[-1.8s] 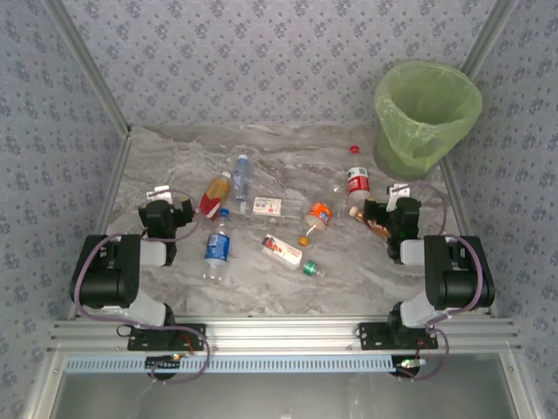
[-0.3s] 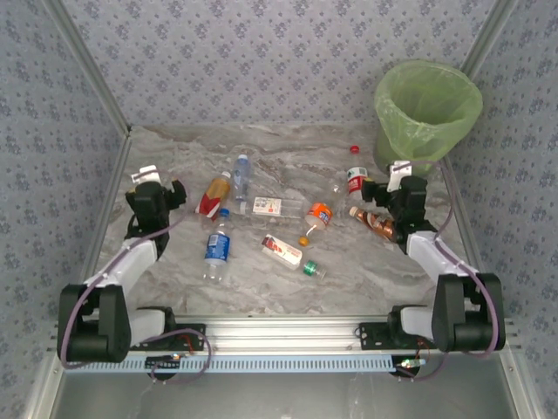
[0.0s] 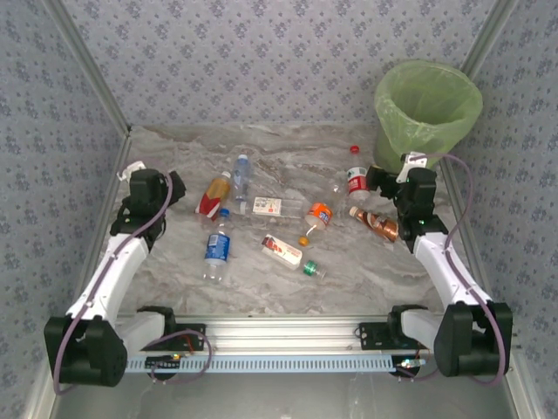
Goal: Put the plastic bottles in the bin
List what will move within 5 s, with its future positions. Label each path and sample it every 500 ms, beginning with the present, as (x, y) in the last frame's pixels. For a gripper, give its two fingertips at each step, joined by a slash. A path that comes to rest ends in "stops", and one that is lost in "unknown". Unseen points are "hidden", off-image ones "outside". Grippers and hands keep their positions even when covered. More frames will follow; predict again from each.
clear bottle with blue label: (217, 246) (217, 246) (217, 246) (224, 238) (232, 231) (250, 221) (283, 207) (293, 206) (297, 207) (318, 187) (373, 129)
robot's left gripper: (142, 196)/(171, 179) (190, 238)/(219, 226) (200, 266)/(231, 261) (212, 267)/(233, 266) (223, 267)/(240, 268) (240, 244)/(255, 248) (280, 225)/(290, 232) (290, 225)/(300, 232) (289, 223)/(303, 234) (265, 208)/(289, 220) (222, 208)/(250, 205)
robot's right gripper: (375, 168)/(406, 174) (375, 181)/(403, 192) (372, 184)/(400, 195) (369, 185)/(397, 195) (365, 189)/(394, 198) (353, 172)/(379, 181) (316, 162)/(335, 166) (301, 162)/(315, 164) (303, 165)/(310, 166) (329, 149)/(336, 150) (400, 95)/(409, 97)

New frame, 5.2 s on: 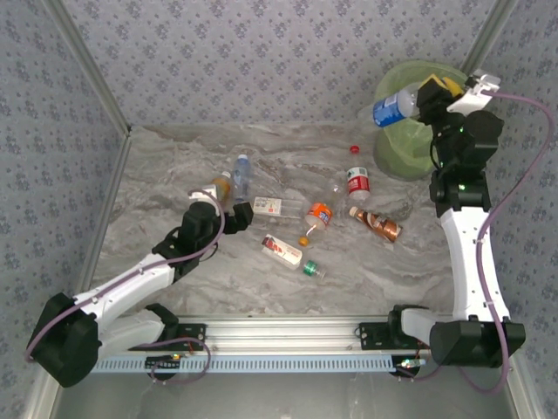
clear bottle with blue label: (394, 107) (417, 109) (437, 113) hidden hidden (430, 132) stops
gold and red bottle: (214, 196) (214, 196) (214, 196) (214, 196) (214, 196) (214, 196) (214, 196) (215, 196) (218, 196) (225, 192) (236, 189)
robot's left gripper: (219, 208)/(247, 204) (216, 213)/(243, 208) (218, 213)/(245, 208) (214, 215)/(240, 208) (195, 212)/(221, 200) (186, 211)/(214, 202) (189, 212)/(218, 210) (197, 215)/(224, 217) (201, 216)/(221, 218) (203, 214)/(220, 216) (222, 208)/(240, 213)
robot's right gripper: (432, 77)/(441, 81) (456, 67)/(468, 70) (448, 86)/(462, 88) (436, 96)/(459, 102) (413, 92)/(450, 102) (372, 126)/(406, 131) (356, 155)/(387, 161) (368, 150)/(399, 161) (370, 151)/(400, 163) (366, 151)/(395, 164) (350, 158)/(378, 168)

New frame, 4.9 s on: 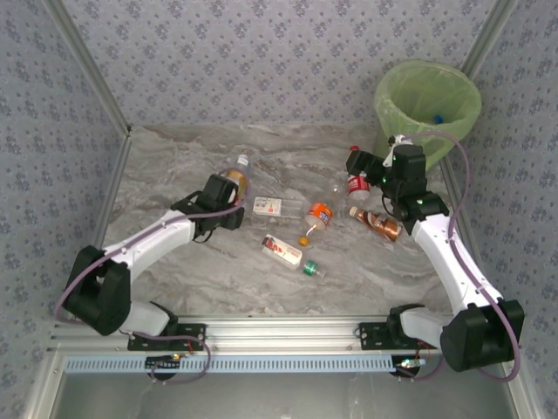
gold and red bottle: (231, 189) (266, 190) (289, 203) (294, 203) (296, 203) (297, 200) (305, 195) (329, 180) (365, 149) (408, 117) (438, 104)
robot's left gripper: (218, 208)/(236, 213) (256, 210)/(272, 216) (280, 218)/(293, 227) (284, 217)/(297, 226) (286, 217)/(299, 225) (287, 216)/(300, 224) (282, 208)/(302, 222) (242, 198)/(267, 203) (213, 200)/(241, 199) (212, 202)/(240, 199) (211, 207)/(239, 202)
robot's right gripper: (354, 157)/(381, 167) (333, 164)/(356, 175) (304, 159)/(322, 166) (302, 162)/(314, 166) (301, 165)/(310, 168) (304, 164)/(310, 166) (314, 159)/(319, 161) (344, 146)/(351, 148) (393, 119)/(399, 123) (438, 95)/(444, 100) (486, 85)/(492, 91)

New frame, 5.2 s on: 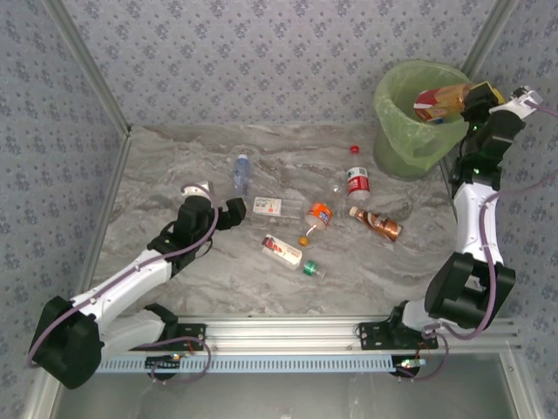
gold and red bottle: (448, 100) (438, 108) (427, 116) (416, 122) (407, 119) hidden (407, 122) stops
clear bottle with red label and cap: (357, 175) (357, 175) (357, 175) (357, 175) (357, 175) (357, 175) (357, 175) (357, 175) (357, 175) (358, 173) (359, 158)
robot's left gripper: (211, 208)/(239, 201) (211, 209)/(238, 201) (210, 210)/(237, 201) (209, 214)/(236, 206) (210, 214)/(237, 206) (211, 213)/(238, 206) (211, 216)/(238, 208) (210, 218)/(237, 210) stops
robot's right gripper: (487, 84)/(493, 90) (446, 66)/(454, 69) (434, 78)/(441, 81) (423, 85)/(439, 92) (421, 85)/(441, 94) (379, 125)/(402, 125) (345, 169)/(367, 168) (349, 173)/(371, 173) (349, 178)/(370, 179) (349, 180)/(367, 180) (350, 161)/(368, 160)

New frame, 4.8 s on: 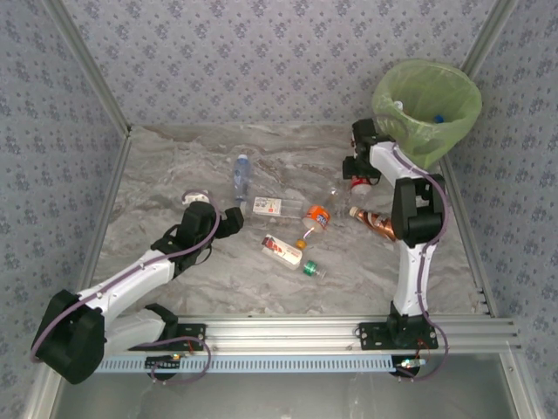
clear bottle with red label and cap: (358, 170) (361, 140) (372, 104) (409, 79) (425, 65) (429, 64) (434, 77) hidden hidden hidden hidden
robot's right gripper: (350, 175)/(367, 174) (351, 146)/(371, 145) (361, 111)/(382, 110) (399, 83)/(422, 86) (415, 65)/(439, 66) (420, 66)/(444, 63) (444, 81)/(467, 81) (434, 95)/(460, 95) (432, 96)/(460, 96) (432, 89)/(465, 92) (414, 110)/(450, 115)

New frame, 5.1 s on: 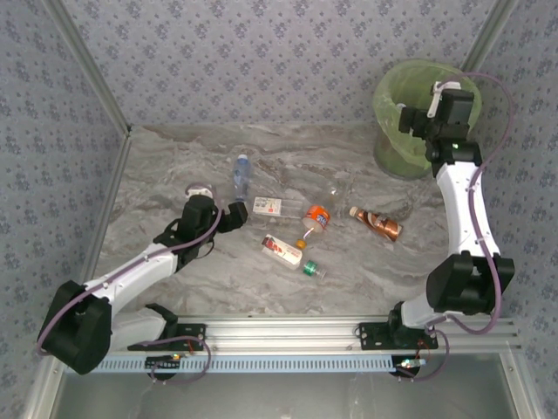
brown coffee bottle: (378, 223) (378, 223) (378, 223) (378, 223) (378, 223) (379, 221) (380, 217) (382, 213) (383, 199) (384, 182) (380, 150)
robot's right gripper: (410, 113)/(447, 117) (366, 173)/(398, 161) (367, 210)/(390, 192) (373, 225)/(393, 207) (378, 229)/(395, 213) (376, 234)/(391, 218) (376, 234)/(387, 221) (379, 228)/(388, 216) (378, 213)/(389, 201) (377, 192)/(390, 182) (366, 159)/(382, 152)

